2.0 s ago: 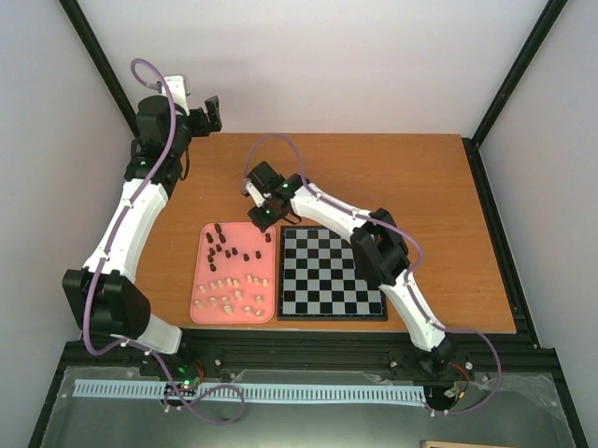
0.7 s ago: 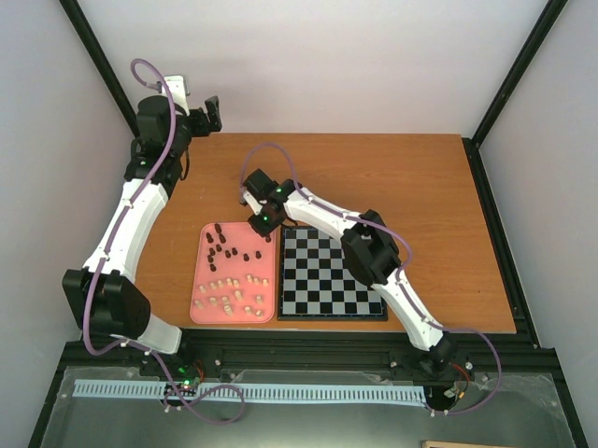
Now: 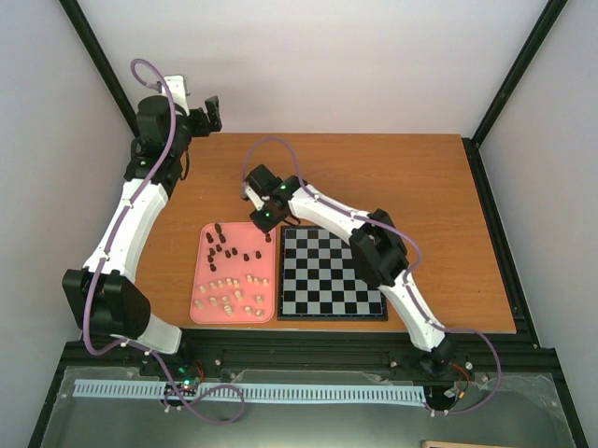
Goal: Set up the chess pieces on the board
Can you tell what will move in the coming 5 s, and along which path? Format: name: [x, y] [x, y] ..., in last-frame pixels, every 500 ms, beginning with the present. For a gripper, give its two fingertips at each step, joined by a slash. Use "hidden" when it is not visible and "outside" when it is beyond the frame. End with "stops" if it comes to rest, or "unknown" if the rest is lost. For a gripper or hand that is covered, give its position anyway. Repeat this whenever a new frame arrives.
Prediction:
robot's right gripper: [261, 224]/[264, 221] [332, 216]/[336, 214] [358, 227]/[362, 226] [366, 230]/[370, 229] [366, 231]/[370, 230] [365, 235]/[373, 234] [358, 221]/[372, 218] [285, 219]/[297, 212] [263, 230]/[274, 222] [259, 241]/[269, 233] [261, 241]/[268, 234]

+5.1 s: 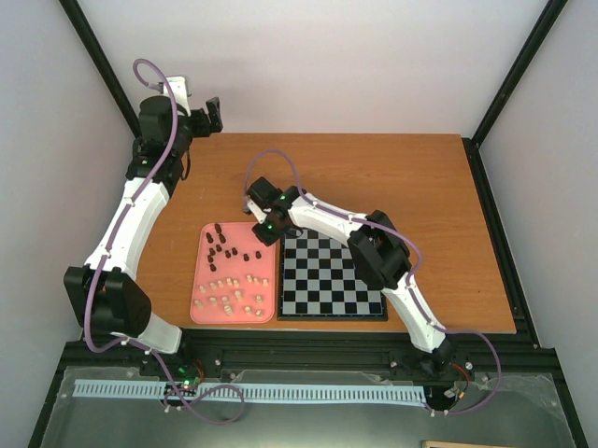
robot's right gripper: [262, 240]/[267, 235] [267, 236]/[269, 233] [306, 231]/[310, 229] [355, 269]/[358, 268] [372, 292]/[376, 291] [373, 295]/[377, 295] [373, 300]/[377, 300] [373, 301]/[376, 301] [372, 303]/[380, 303] [363, 291]/[380, 290] [319, 250]/[336, 243]

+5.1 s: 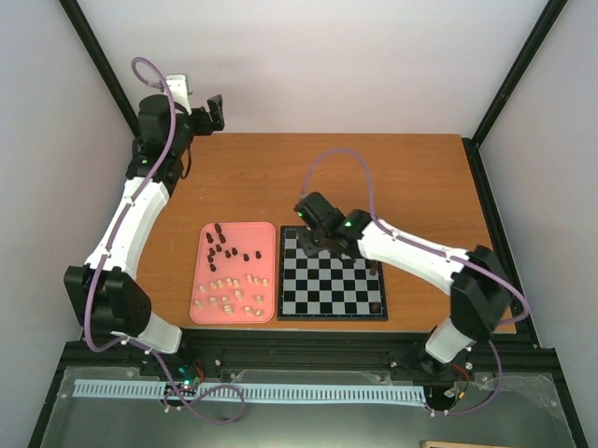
robot's left gripper: [184, 100]/[221, 98] [184, 101]/[221, 99] [178, 98]/[216, 96] [173, 97]/[212, 95] [172, 98]/[211, 95] [171, 98]/[211, 95] [170, 98]/[209, 95] [169, 98]/[209, 96] [172, 101]/[212, 98] [176, 102]/[215, 100] [178, 103]/[216, 101]
robot's right gripper: [302, 238]/[318, 231] [246, 226]/[258, 216] [220, 231]/[229, 219] [214, 240]/[221, 230] [220, 243]/[225, 237] [223, 238]/[225, 236] [231, 233]/[232, 231] [266, 214]/[268, 212] [339, 216]/[342, 215] [370, 238]/[373, 238] [371, 235]/[373, 235]

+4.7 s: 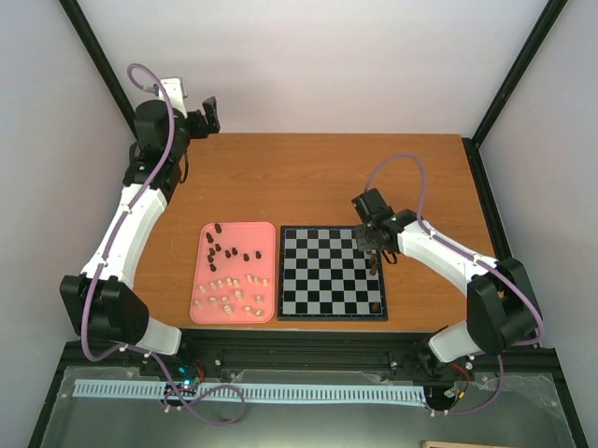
robot's right gripper: [371, 236]/[374, 235] [368, 237]/[371, 237] [366, 240]/[369, 239] [368, 240]/[370, 239] [368, 238]/[370, 238] [368, 238]/[371, 237] [367, 239]/[372, 238] [364, 237]/[374, 235] [358, 213]/[371, 211] [281, 192]/[293, 186] [227, 213]/[236, 204]

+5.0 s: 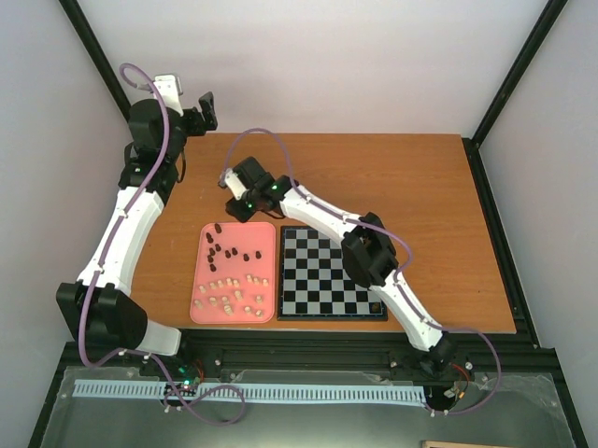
robot's left gripper: [173, 97]/[212, 95] [172, 97]/[211, 95] [168, 95]/[208, 92] [167, 95]/[207, 92] [166, 95]/[207, 92] [165, 95]/[206, 92] [165, 95]/[206, 92] [176, 98]/[215, 97] [188, 98]/[224, 98] [191, 98]/[227, 98] [193, 98]/[229, 98]
robot's right gripper: [228, 212]/[236, 203] [216, 225]/[223, 215] [213, 226]/[219, 218] [213, 227]/[217, 221] [216, 230]/[217, 227] [221, 227]/[222, 225] [269, 198]/[271, 197] [352, 232]/[355, 231] [381, 265]/[384, 265] [376, 285]/[379, 285] [373, 294]/[376, 294]

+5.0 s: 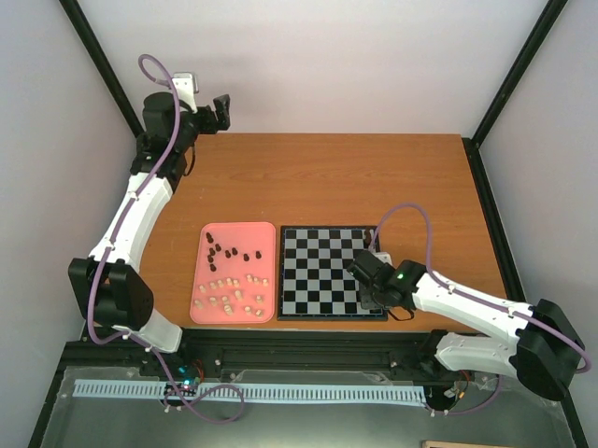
robot's left gripper: [193, 98]/[229, 98] [193, 98]/[229, 98] [193, 98]/[229, 98] [193, 98]/[229, 98] [193, 98]/[229, 98] [193, 98]/[229, 98] [193, 98]/[229, 98] [187, 91]/[224, 92] [185, 93]/[223, 93] [176, 92]/[216, 93] [174, 92]/[215, 93]
robot's right gripper: [373, 294]/[376, 294] [376, 290]/[379, 290] [374, 290]/[377, 290] [372, 291]/[375, 291] [372, 292]/[376, 292] [369, 293]/[382, 292] [353, 259]/[371, 257] [278, 224]/[292, 216] [219, 229]/[227, 218] [203, 232]/[209, 220] [204, 244]/[209, 234]

